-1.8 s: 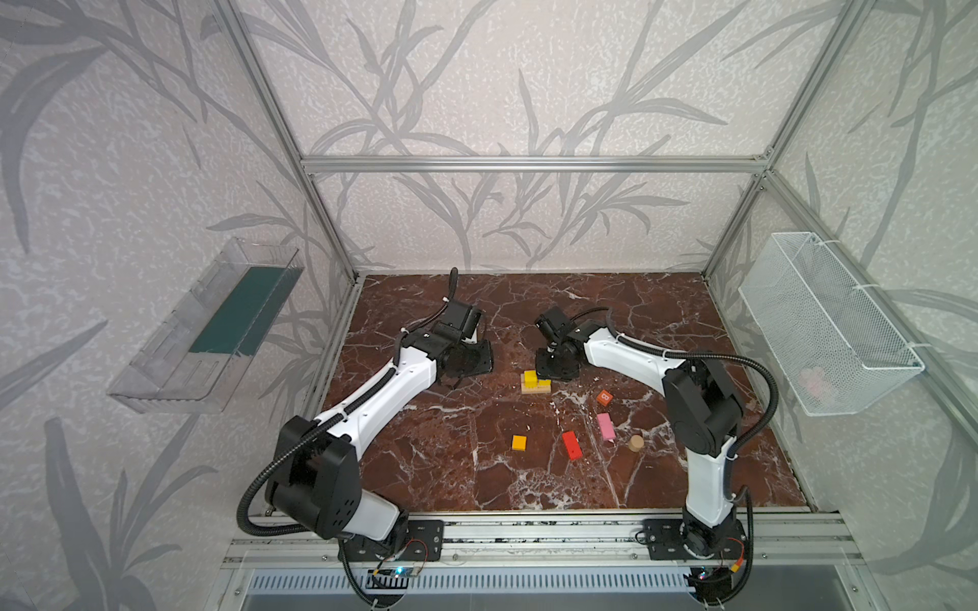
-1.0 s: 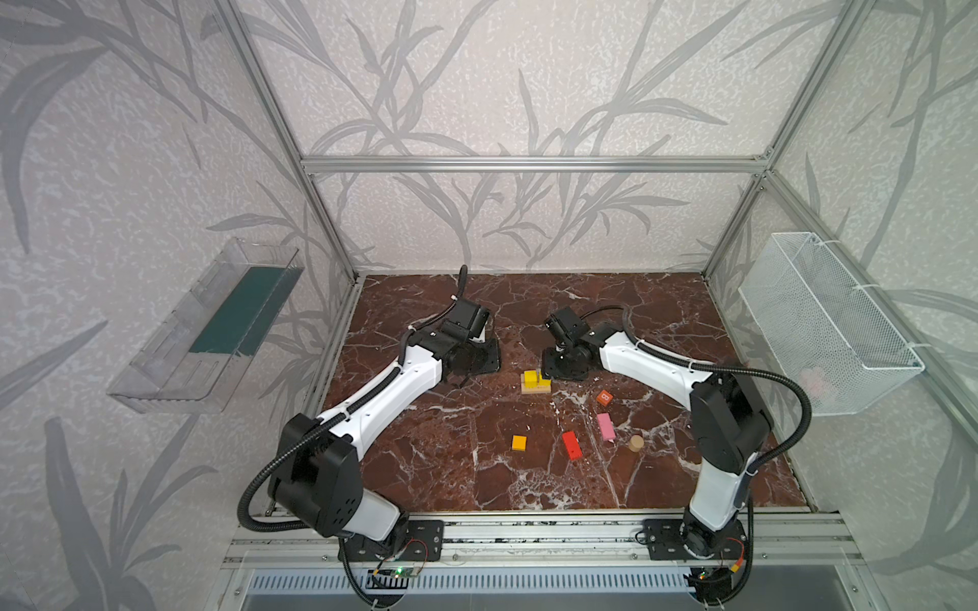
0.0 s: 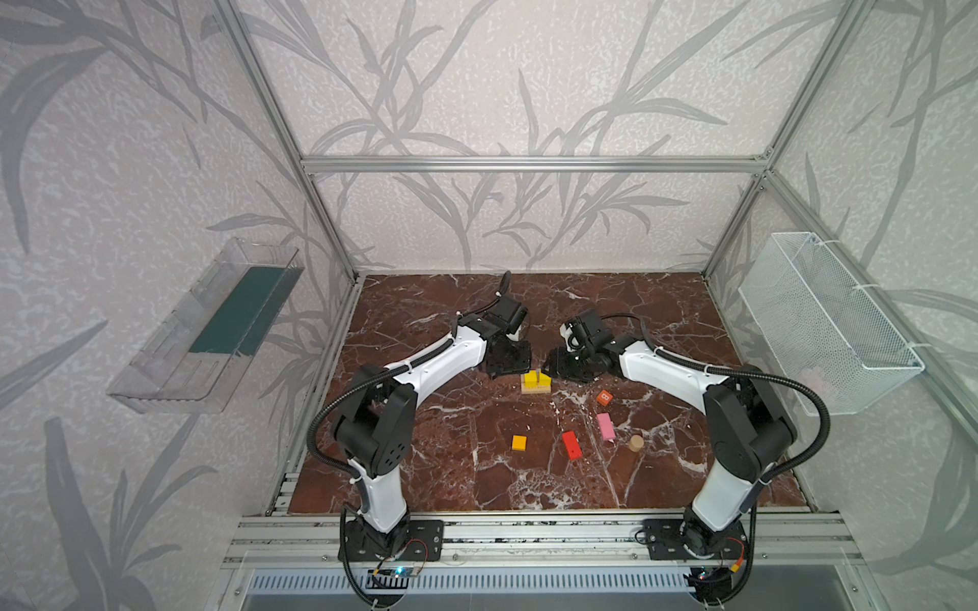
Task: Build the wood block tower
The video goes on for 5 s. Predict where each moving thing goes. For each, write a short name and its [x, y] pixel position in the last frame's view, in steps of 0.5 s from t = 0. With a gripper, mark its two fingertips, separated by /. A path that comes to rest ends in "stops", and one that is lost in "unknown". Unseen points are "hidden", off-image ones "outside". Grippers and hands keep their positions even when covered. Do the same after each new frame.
robot's right gripper: [542, 370]/[559, 374] [544, 370]/[557, 374] [542, 370]/[555, 373] [540, 371]/[552, 374] [540, 372]/[549, 375] [539, 372]/[547, 374] [539, 372]/[547, 374] [538, 372]/[549, 375] [539, 367]/[553, 371] [538, 346]/[540, 346] [540, 356]/[541, 356]

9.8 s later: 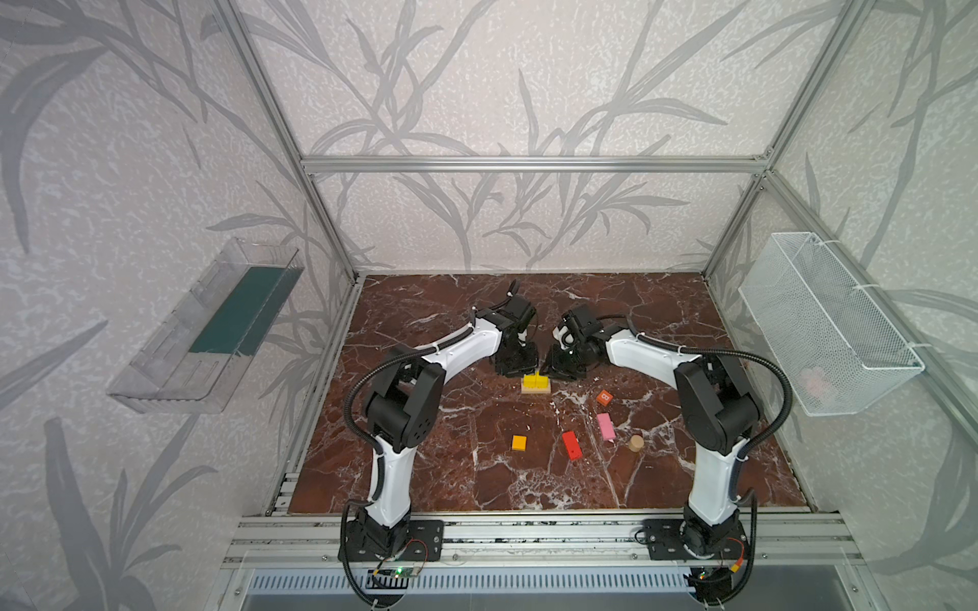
robot's left gripper: [526, 375]/[535, 373] [527, 376]/[536, 374] [527, 377]/[536, 375] [524, 377]/[535, 374] [521, 359]/[533, 357] [506, 361]/[519, 359] [504, 364]/[517, 362] stops
robot's right gripper: [539, 374]/[547, 377] [539, 373]/[546, 376] [538, 373]/[547, 376] [535, 371]/[549, 375] [547, 362]/[565, 367] [594, 417]/[602, 419] [595, 423]/[624, 430] [589, 425]/[619, 432] [584, 426]/[611, 434] [575, 430]/[599, 436] [561, 422]/[584, 428]

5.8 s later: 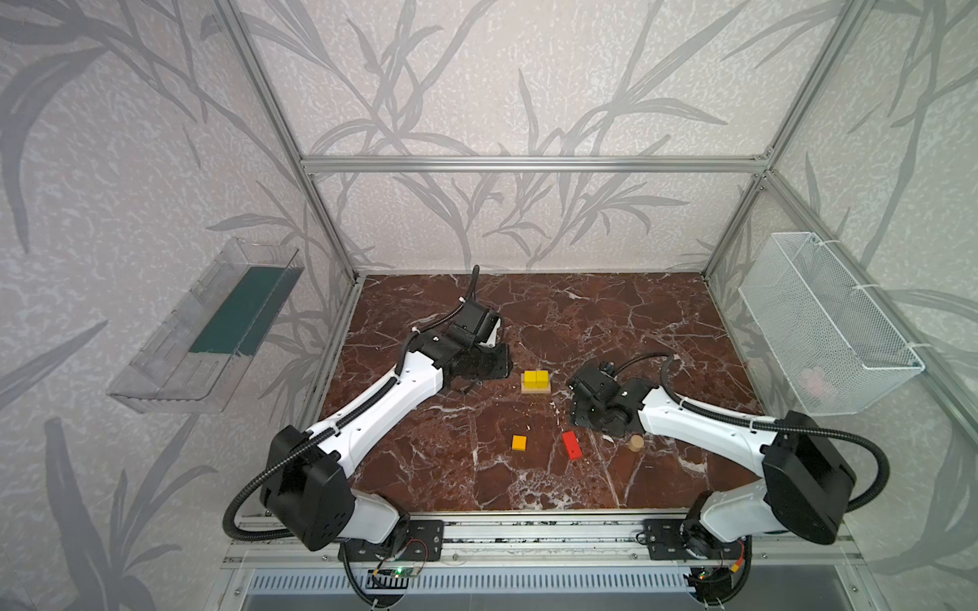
pink rectangular block: [605, 426] hidden hidden hidden hidden hidden hidden hidden hidden [536, 373] [536, 376]
robot's left gripper: [500, 367]/[512, 366] [497, 367]/[509, 366] [497, 367]/[509, 366] [497, 368]/[509, 367] [496, 367]/[508, 366] [495, 367]/[507, 366] [495, 367]/[507, 366] [490, 365]/[502, 363] [470, 365]/[482, 362] stops
robot's right gripper: [575, 414]/[605, 422] [575, 407]/[604, 420] [575, 408]/[604, 422] [575, 404]/[600, 416] [578, 410]/[603, 420] [579, 411]/[601, 419] [576, 410]/[598, 417] [558, 386]/[581, 390] [537, 374]/[560, 374] [526, 372]/[549, 371] [527, 375]/[549, 374]

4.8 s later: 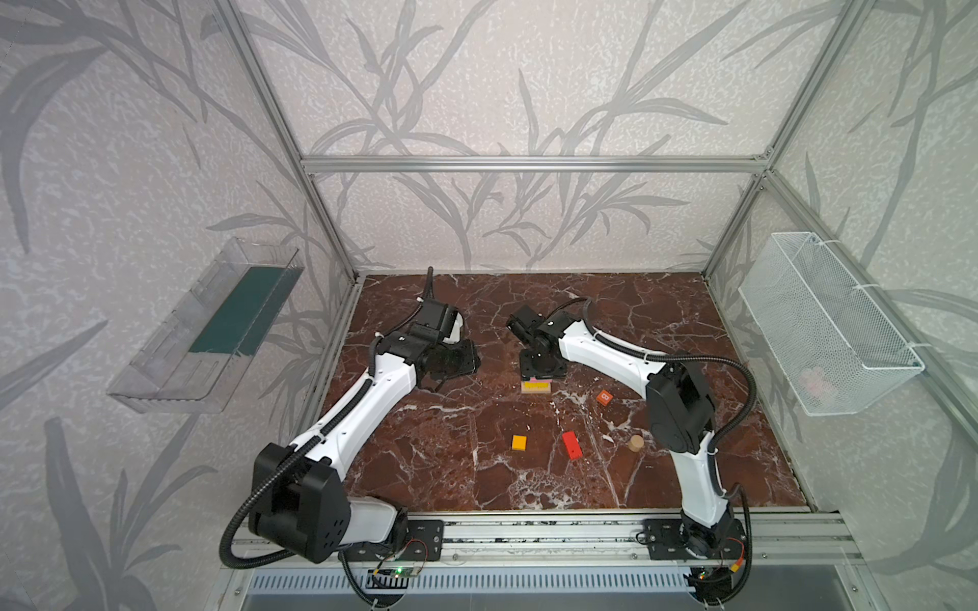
robot's left gripper: [468, 366]/[480, 362] [467, 366]/[479, 363] [467, 367]/[478, 363] [466, 367]/[478, 364] [467, 367]/[478, 364] [466, 367]/[478, 363] [467, 367]/[478, 364] [466, 368]/[478, 364] [467, 368]/[478, 365] [469, 375]/[480, 372] [479, 395]/[495, 394]
robot's right gripper: [527, 375]/[550, 374] [526, 374]/[548, 373] [525, 375]/[547, 375] [522, 372]/[545, 372] [524, 372]/[546, 372] [523, 372]/[546, 372] [522, 372]/[548, 372] [520, 371]/[550, 371] [527, 363]/[565, 364] [549, 366]/[588, 369] [581, 376]/[620, 380]

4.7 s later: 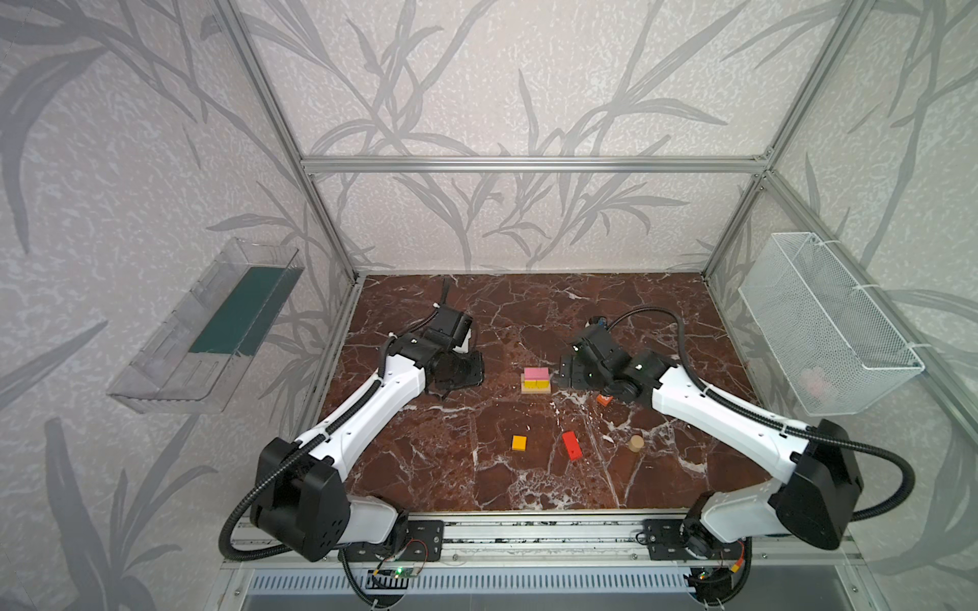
small orange block: [520, 443] hidden hidden hidden [520, 443] [520, 443] hidden hidden hidden [530, 373] [530, 373]
robot's left gripper: [473, 379]/[484, 377] [485, 410]/[503, 412] [503, 442]/[524, 447] [508, 443]/[529, 447] [512, 442]/[528, 446] [512, 443]/[526, 445] [514, 439]/[523, 440] [522, 396]/[532, 396] [527, 370]/[536, 370] stops
robot's right gripper: [563, 368]/[602, 371] [585, 382]/[624, 386] [593, 386]/[630, 392] [602, 387]/[639, 395] [603, 387]/[639, 396] [603, 387]/[639, 396] [604, 389]/[640, 398] [600, 388]/[635, 397] [602, 387]/[637, 397] [606, 386]/[640, 398] [614, 387]/[647, 400]

